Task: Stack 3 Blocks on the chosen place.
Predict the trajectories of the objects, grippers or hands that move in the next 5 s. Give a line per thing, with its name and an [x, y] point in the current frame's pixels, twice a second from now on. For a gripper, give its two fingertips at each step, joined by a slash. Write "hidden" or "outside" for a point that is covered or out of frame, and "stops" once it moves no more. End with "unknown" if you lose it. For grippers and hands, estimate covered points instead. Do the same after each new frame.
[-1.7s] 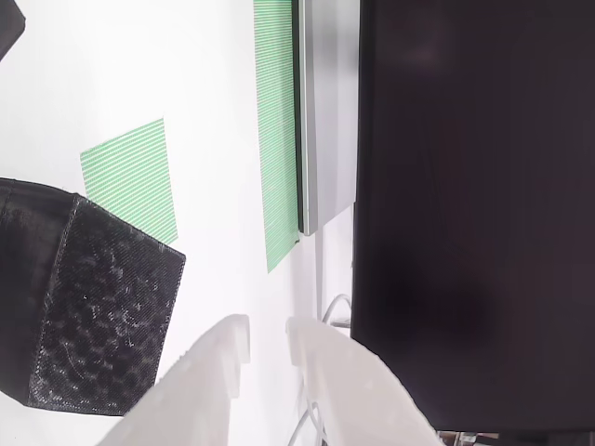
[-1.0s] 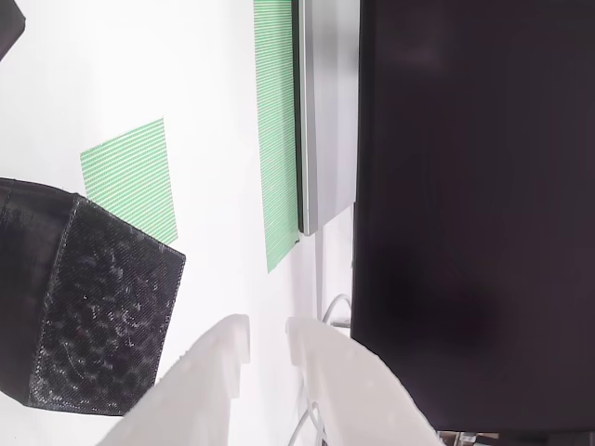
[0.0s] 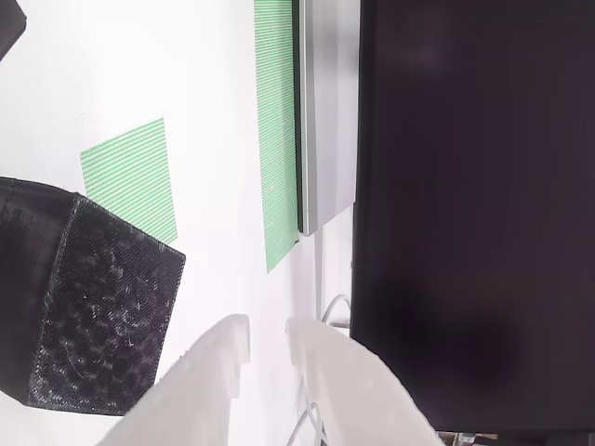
black block with textured face: [70, 295] [62, 243] [54, 191] [75, 155] [206, 185] [337, 216] [357, 252] [367, 277] [361, 285] [357, 289] [357, 289]
smooth black block: [3, 20] hidden hidden hidden hidden [497, 3] [506, 7] [509, 8] [502, 4] [415, 3] [210, 6]
smooth black block: hidden hidden hidden [35, 417] [46, 400] [58, 383] [54, 404] [51, 419] [51, 425] [51, 429] hidden
white two-finger gripper: [245, 316]/[290, 318] [245, 316]/[290, 318] [245, 316]/[290, 318] [245, 316]/[305, 317] [245, 315]/[380, 312] [245, 314]/[455, 308] [245, 314]/[488, 311] [244, 314]/[503, 312] [242, 313]/[490, 310] [240, 313]/[482, 309] [239, 313]/[482, 309]

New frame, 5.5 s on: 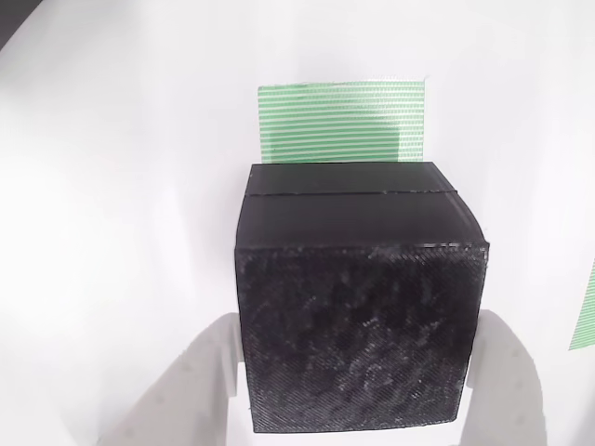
black block with textured face: [357, 289] [357, 289] [357, 289] [357, 289] [357, 289] [360, 288] [361, 311] [339, 360] [304, 415] [277, 432] [280, 436]
smooth black block: [6, 9] [6, 9] [6, 9] [7, 11] [7, 14] [8, 16] [31, 21] [140, 71] [296, 151] [361, 190] [372, 208]
smooth black block: hidden hidden hidden hidden hidden hidden [71, 444] [52, 441] [20, 437] [3, 418] [4, 427]
white two-finger gripper: [239, 313]/[482, 309] [239, 313]/[482, 309] [239, 313]/[482, 309] [239, 313]/[483, 310] [239, 313]/[483, 310] [242, 314]/[500, 312] [245, 314]/[516, 314] stops

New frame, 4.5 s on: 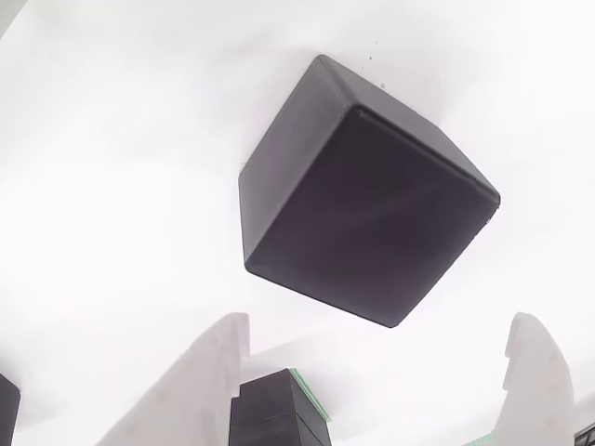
black block with textured face: [277, 432] [280, 436] [282, 441] [284, 441] [281, 442] [277, 443] [275, 443] [283, 426] [294, 405] [267, 356] [254, 257]
smooth black block: [361, 190] [372, 208] [382, 227] [380, 229] [381, 233] [379, 244] [371, 254] [367, 251] [365, 243] stops
smooth black block: [3, 418] [4, 427] [4, 435] [5, 440] hidden hidden hidden hidden [7, 443] [5, 437] [41, 434]
white two-finger gripper: [245, 314]/[519, 313] [245, 314]/[519, 314] [245, 315]/[519, 314] [245, 315]/[519, 314] [245, 315]/[519, 314] [244, 315]/[513, 313] [242, 314]/[502, 312] [240, 314]/[496, 311] [238, 313]/[490, 311] stops

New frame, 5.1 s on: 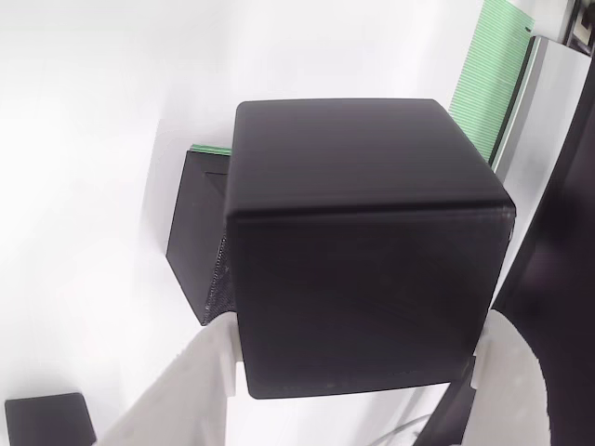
black block with textured face: [253, 237] [298, 187] [306, 153] [313, 149] [317, 150] [335, 162] [339, 164] [384, 125] [441, 77] [497, 28] [551, 32]
smooth black block: [364, 242] [364, 242] [364, 242] [364, 242] [365, 242] [374, 257] [377, 260] [428, 220] [493, 171] [558, 121] hidden
smooth black block: [50, 434] [98, 428] [93, 414] [88, 406] [84, 402] [86, 407] [86, 409] [96, 341] [107, 256] [119, 171] [248, 246]
white two-finger gripper: [237, 313]/[489, 310] [237, 313]/[489, 310] [237, 313]/[489, 310] [237, 313]/[489, 310] [238, 313]/[491, 311] [243, 314]/[521, 315] [244, 314]/[540, 317] [245, 314]/[543, 318] [245, 315]/[544, 318] [245, 315]/[544, 318] [245, 314]/[555, 320]

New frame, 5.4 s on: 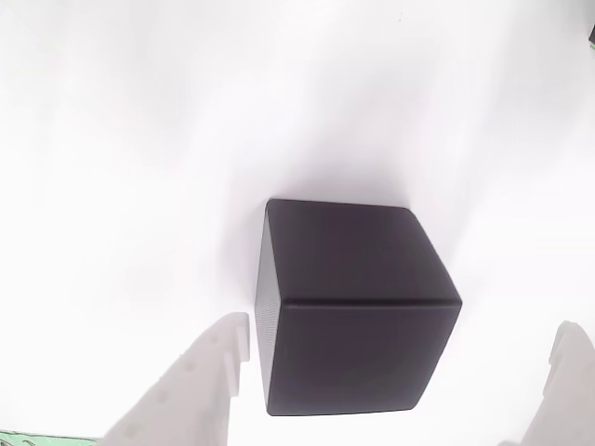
smooth black block: hidden hidden hidden hidden hidden hidden [408, 6] [357, 28] [315, 54] [320, 54] [344, 74]
smooth black block: [351, 306] [389, 282] [387, 346] [368, 321] [363, 313] stops
white two-finger gripper: [245, 313]/[564, 321] [245, 313]/[564, 321] [245, 313]/[552, 320] [239, 313]/[526, 315] [237, 313]/[496, 310] stops

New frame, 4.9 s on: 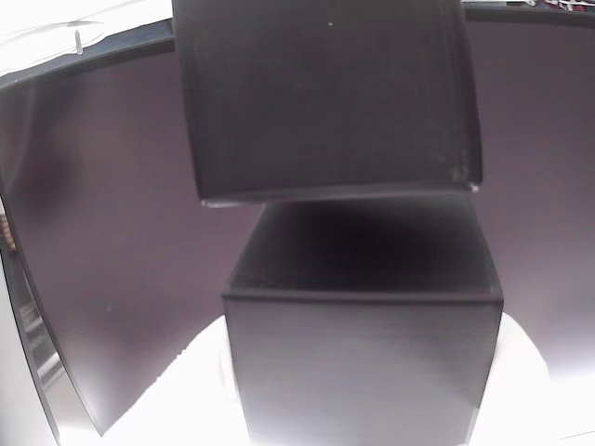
black block with textured face: hidden hidden hidden hidden hidden hidden hidden hidden [166, 161] [172, 192] [174, 199]
smooth black block: [326, 67] [353, 89] [337, 102] [327, 108] [360, 65] hidden hidden hidden [297, 190] [301, 219] [302, 226]
smooth black block: [363, 313] [363, 313] [363, 313] [364, 313] [364, 307] [378, 132] [203, 95] [216, 169] [430, 219] [470, 254] [470, 260]
white two-finger gripper: [237, 313]/[496, 310] [237, 313]/[496, 310] [237, 313]/[496, 310] [238, 313]/[497, 310] [242, 314]/[534, 317] [245, 315]/[499, 313] [246, 316]/[363, 315] [246, 316]/[289, 318] stops

